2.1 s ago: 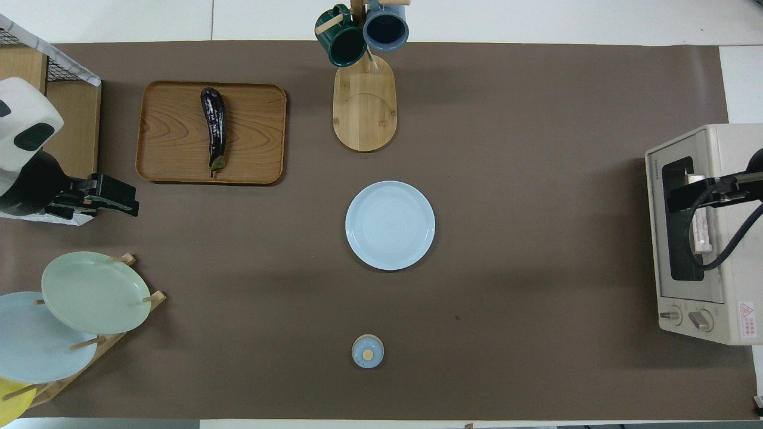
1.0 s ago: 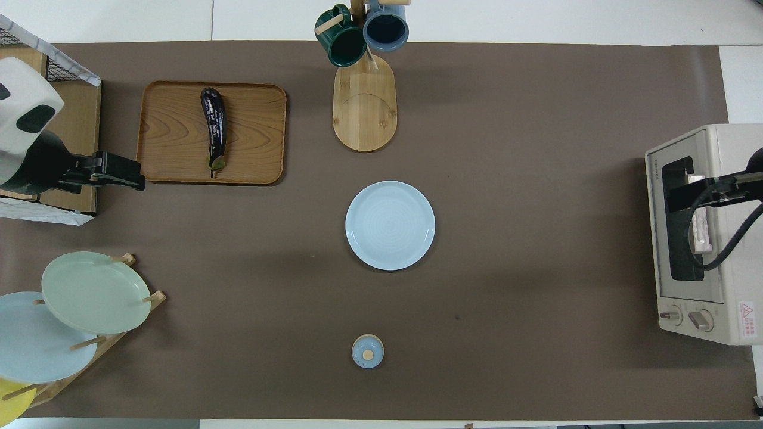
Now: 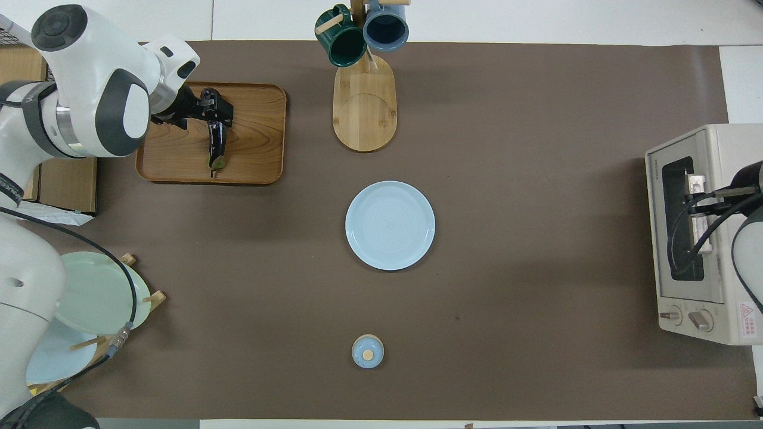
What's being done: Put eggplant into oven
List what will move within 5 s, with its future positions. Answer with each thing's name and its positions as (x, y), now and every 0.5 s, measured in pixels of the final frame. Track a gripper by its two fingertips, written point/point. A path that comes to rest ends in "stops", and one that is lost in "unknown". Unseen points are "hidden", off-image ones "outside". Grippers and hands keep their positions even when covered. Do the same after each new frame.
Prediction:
dark purple eggplant: (215, 129) (215, 129) (217, 129) (214, 128) (221, 129) (286, 165) (367, 209) (392, 225) stops
oven door with glass window: (685, 217) (685, 217) (685, 217) (685, 217) (678, 217) (651, 217) (630, 220) (621, 223) stops
robot's left gripper: (226, 119)/(185, 122) (234, 122)/(194, 123) (231, 129)/(200, 129) (223, 130)/(210, 130) (217, 122)/(202, 124) (307, 169)/(291, 173) (383, 212)/(367, 215) (402, 227)/(387, 229) (401, 227)/(385, 229) (396, 210)/(353, 217) (286, 168)/(239, 174)
robot's right gripper: (697, 209)/(697, 209) (703, 217)/(703, 217) (704, 219)/(703, 219) (705, 222)/(705, 222) (699, 221)/(698, 221) (636, 221)/(635, 221) (597, 218)/(596, 218) (577, 220)/(576, 220) (569, 221)/(568, 221) (535, 212)/(532, 212) (490, 196)/(465, 197)

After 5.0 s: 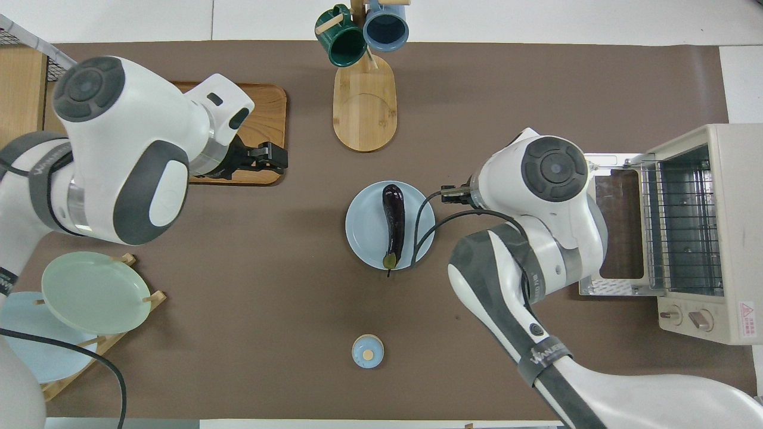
dark purple eggplant: (393, 225) hidden (393, 225) (416, 220) (487, 203) (557, 186) hidden hidden hidden hidden hidden
light blue plate: (390, 225) (390, 225) (390, 225) (410, 220) (473, 202) (535, 185) hidden (674, 206) (678, 212) hidden hidden
robot's left gripper: (277, 165)/(230, 171) (201, 162)/(149, 164) (156, 178)/(99, 180) (141, 200)/(81, 201) (142, 213)/(80, 213) (139, 200)/(76, 199) stops
robot's right gripper: (483, 197)/(457, 198) (376, 206)/(344, 203) (354, 225)/(331, 224) (358, 232)/(352, 232) (382, 219)/(381, 219) (493, 186)/(492, 186) (602, 208)/(601, 208) (630, 217)/(628, 218) (640, 225)/(628, 226) (632, 206)/(610, 211) (569, 213)/(568, 213)

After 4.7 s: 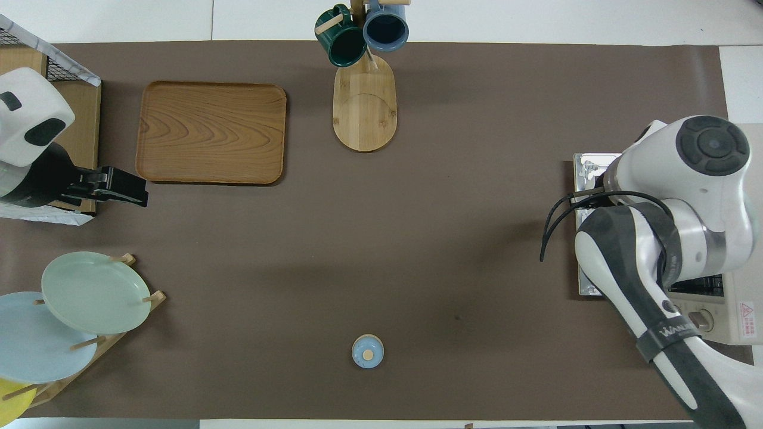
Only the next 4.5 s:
light blue plate: hidden hidden (684, 214) (684, 214) hidden hidden hidden (718, 214) stops
oven door with glass window: (618, 224) (618, 224) (618, 224) (626, 222) (661, 216) (685, 217) stops
robot's right gripper: (592, 203)/(588, 204) (566, 218)/(566, 218) (569, 221)/(568, 221) (579, 219)/(578, 219) (653, 210)/(652, 210) (692, 208)/(692, 208) (711, 186)/(703, 188) (728, 192)/(682, 199) (740, 189)/(675, 200) (746, 190)/(681, 200)

